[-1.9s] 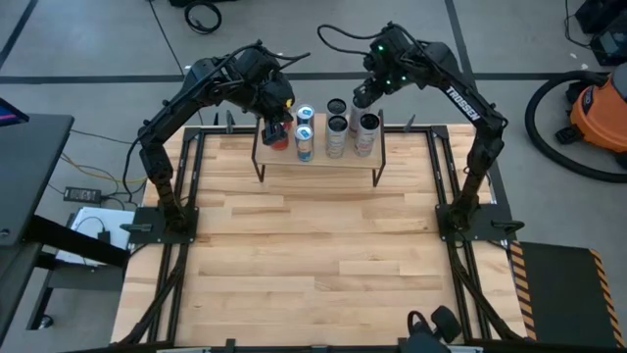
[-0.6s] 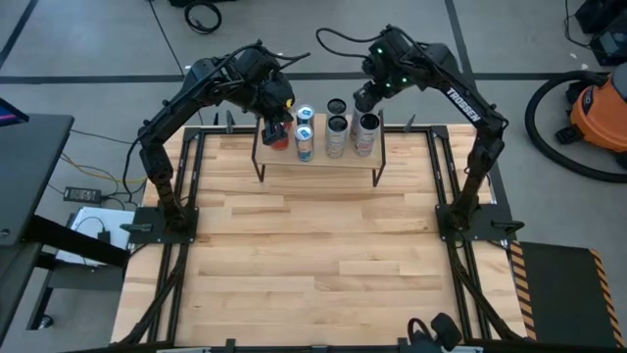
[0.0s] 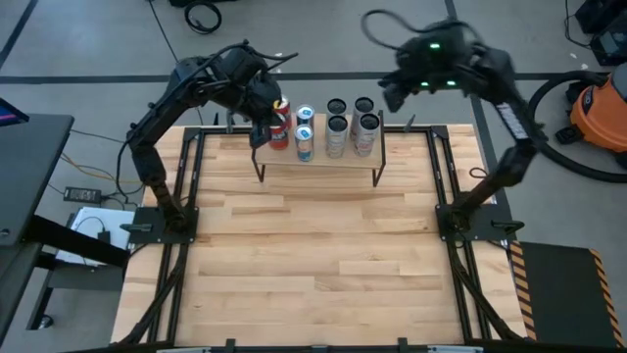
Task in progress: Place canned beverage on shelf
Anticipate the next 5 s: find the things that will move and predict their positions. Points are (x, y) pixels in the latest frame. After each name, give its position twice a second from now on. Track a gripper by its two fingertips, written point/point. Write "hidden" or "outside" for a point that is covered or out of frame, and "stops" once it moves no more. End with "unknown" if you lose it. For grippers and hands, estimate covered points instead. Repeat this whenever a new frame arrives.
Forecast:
robot's left gripper: (283, 123)/(283, 124) (257, 122)/(257, 123) (223, 134)/(223, 135) (219, 159)/(219, 159) (228, 170)/(228, 170) (234, 170)/(234, 170) (242, 178)/(242, 178) (248, 190)/(248, 190) (250, 197)/(250, 198) stops
robot's right gripper: (376, 85)/(381, 81) (395, 93)/(398, 86) (392, 116)/(393, 109) (389, 136)/(390, 130) (382, 154)/(383, 148) (383, 166)/(384, 161) (378, 176)/(380, 171) (377, 182)/(379, 177) (378, 188)/(379, 182) (378, 193)/(378, 188) (381, 187)/(383, 182)

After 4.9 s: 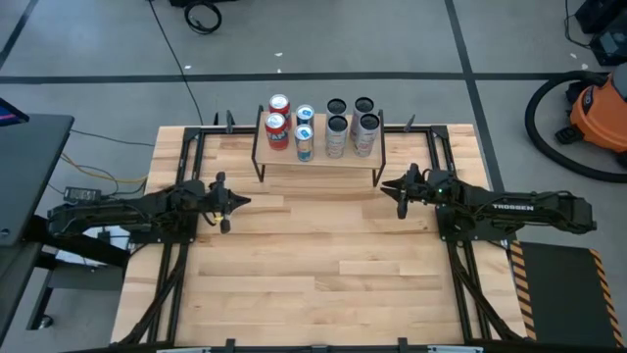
robot's left gripper: (251, 201)/(251, 202) (252, 200)/(252, 201) (252, 200)/(252, 200) (252, 202)/(252, 202) (246, 212)/(246, 213) stops
robot's right gripper: (380, 187)/(382, 182) (382, 188)/(384, 183) (382, 188)/(384, 183) (385, 182)/(387, 177) (391, 187)/(391, 181) (393, 192)/(393, 186) stops

